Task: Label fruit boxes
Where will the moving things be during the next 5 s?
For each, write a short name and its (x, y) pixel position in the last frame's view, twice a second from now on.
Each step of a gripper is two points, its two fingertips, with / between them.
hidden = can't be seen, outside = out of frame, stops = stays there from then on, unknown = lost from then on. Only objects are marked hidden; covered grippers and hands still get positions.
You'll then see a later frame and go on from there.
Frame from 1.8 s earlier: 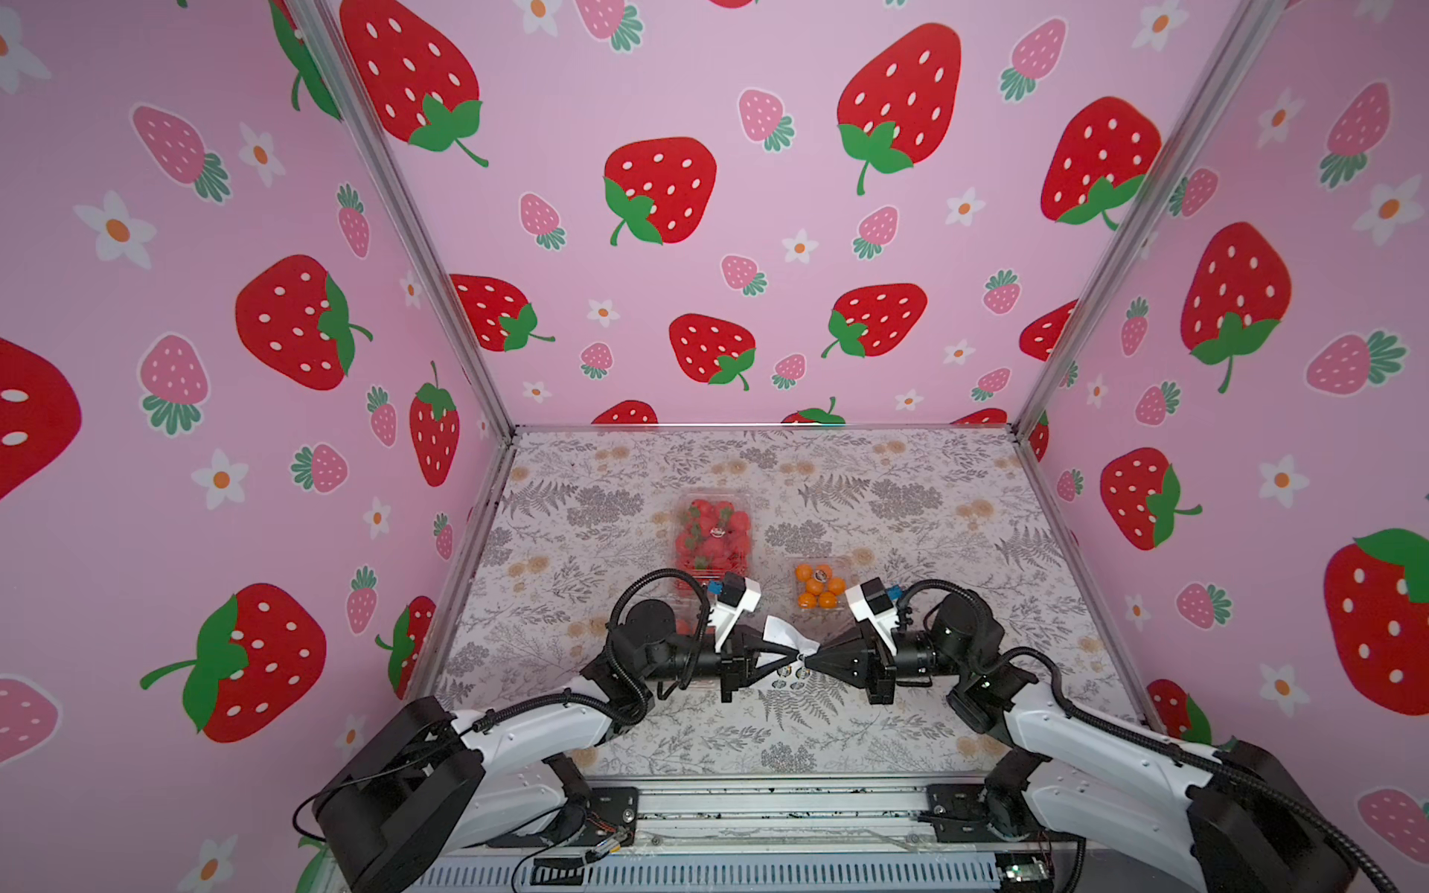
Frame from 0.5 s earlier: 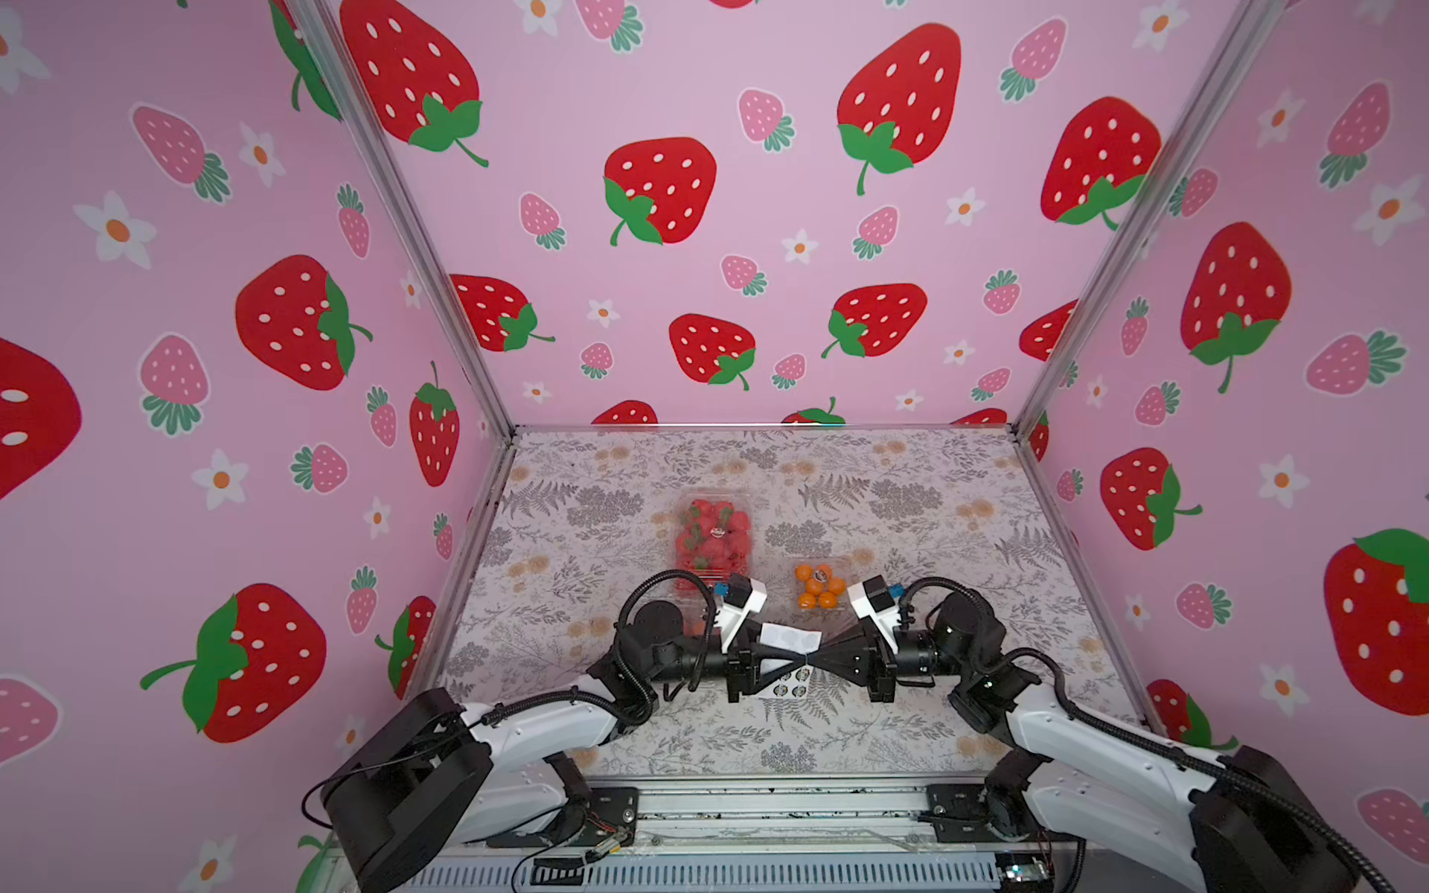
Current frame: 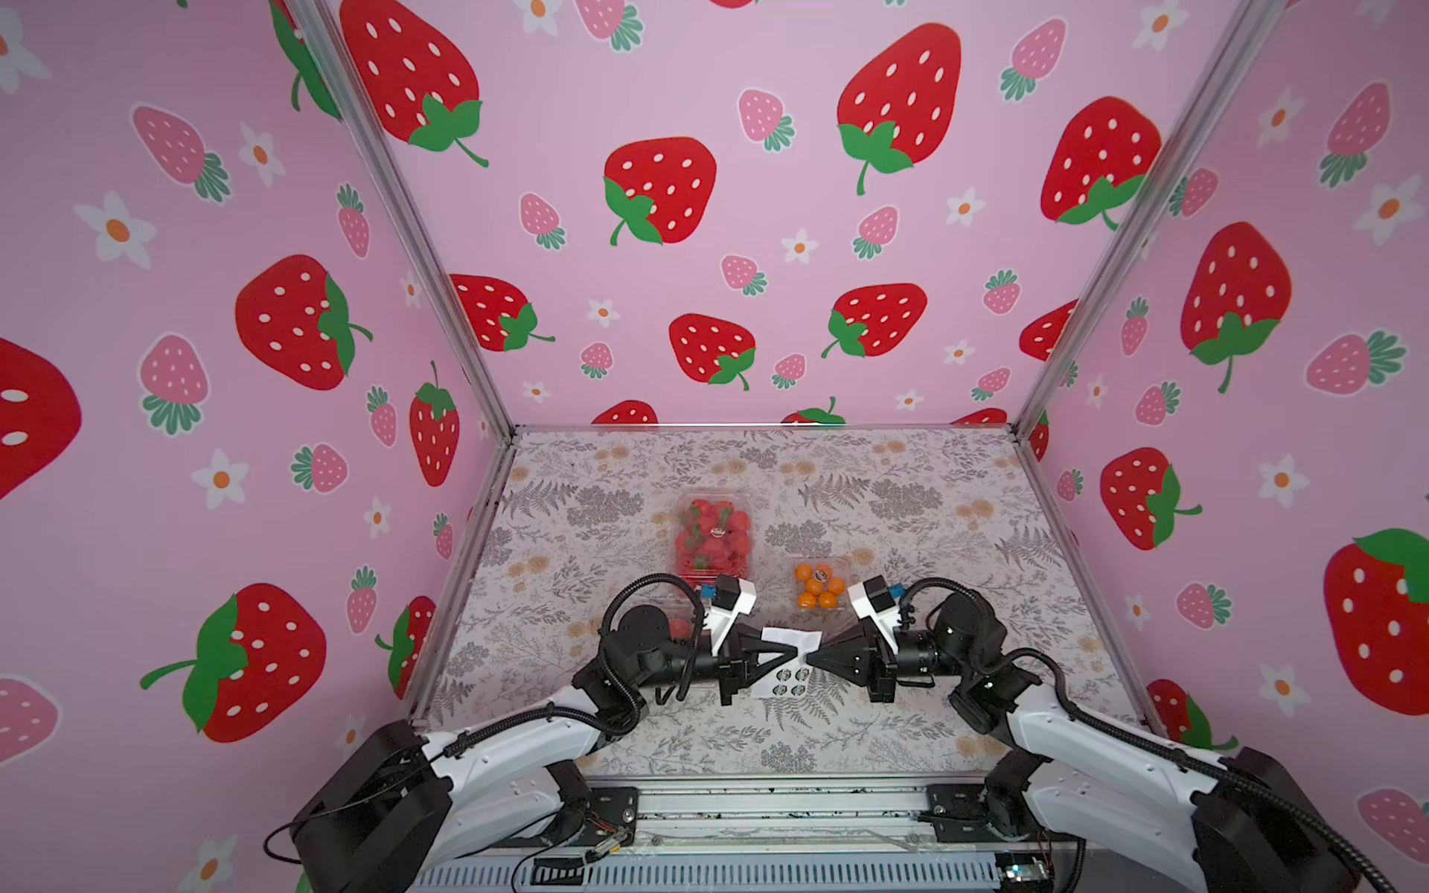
white sticker sheet: (784, 663) (775, 652) (775, 643) (775, 635) (775, 632) (778, 646) (782, 661) stops
robot's left gripper: (795, 650)/(796, 653) (786, 636)/(787, 636) (791, 623)/(792, 624) (791, 620)/(792, 621) (786, 615)/(787, 616) (790, 627)/(791, 628) (784, 641)/(795, 644) (766, 622)/(811, 634) (760, 621)/(805, 637) (766, 625)/(808, 644) (808, 634)/(827, 644)
robot's right gripper: (807, 659)/(806, 658) (824, 628)/(842, 602) (797, 636)/(812, 622) (797, 627)/(798, 626) (807, 629)/(808, 628) (828, 631)/(829, 631) (863, 635)/(865, 634) (893, 648)/(894, 648) (876, 655)/(878, 655) (851, 655)/(875, 647) (871, 633)/(875, 633)

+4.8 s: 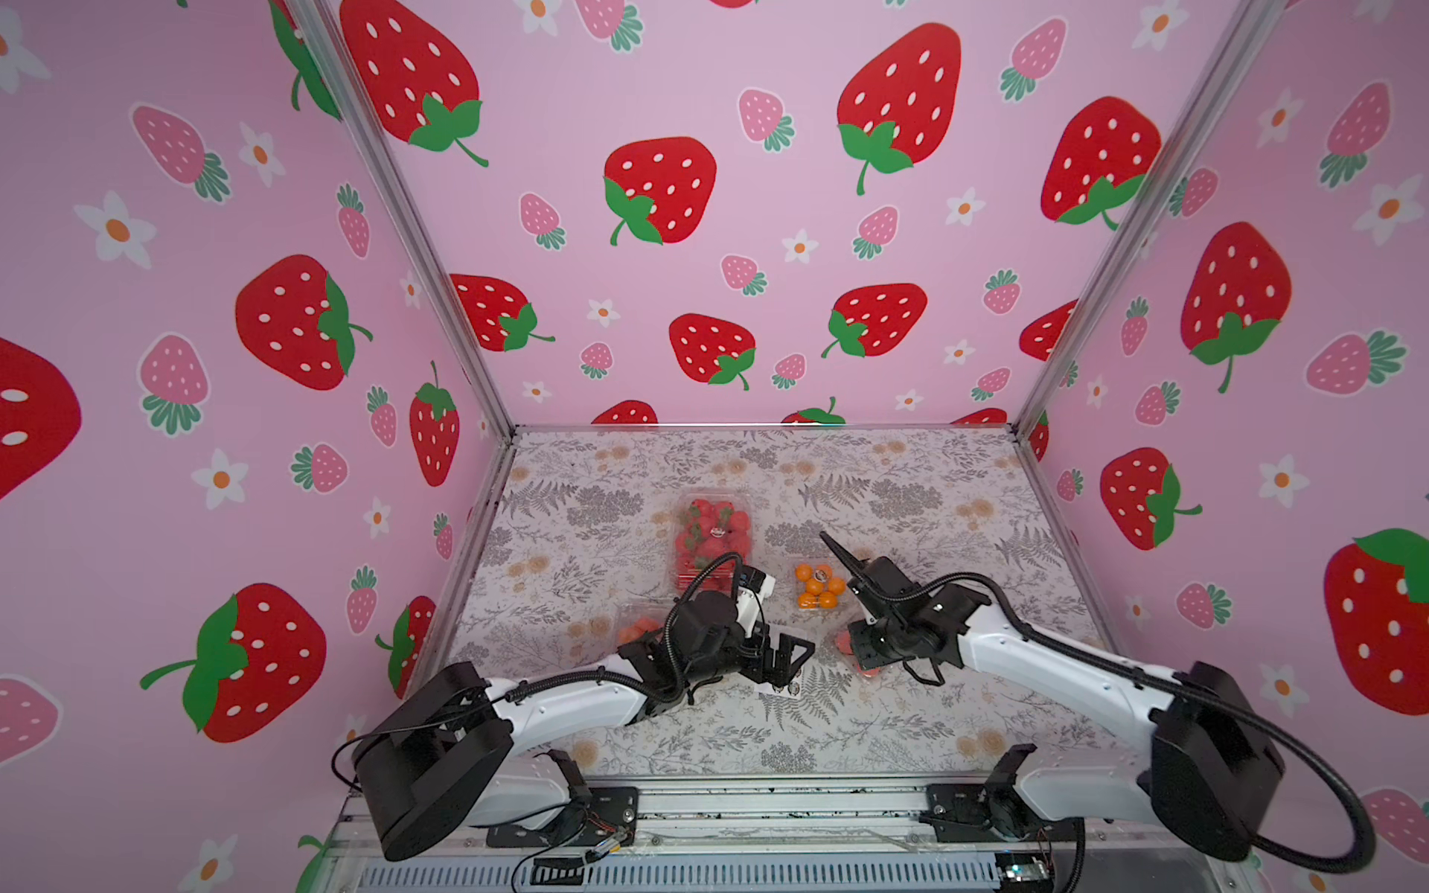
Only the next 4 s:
robot's left gripper: (771, 630)/(813, 650) (833, 624)/(845, 630) (857, 630)/(863, 633) (860, 640)/(862, 641) (864, 648)/(866, 649) (830, 588)/(873, 611) (560, 507)/(627, 497) (532, 574)/(588, 559) (560, 563)/(612, 554)
robot's right gripper: (854, 647)/(879, 640) (867, 646)/(868, 646) (868, 632)/(869, 632) (884, 619)/(886, 619) (889, 622)/(890, 622) (897, 556)/(951, 566) (928, 526)/(988, 531) (943, 567)/(1000, 564) (962, 551)/(1020, 557)

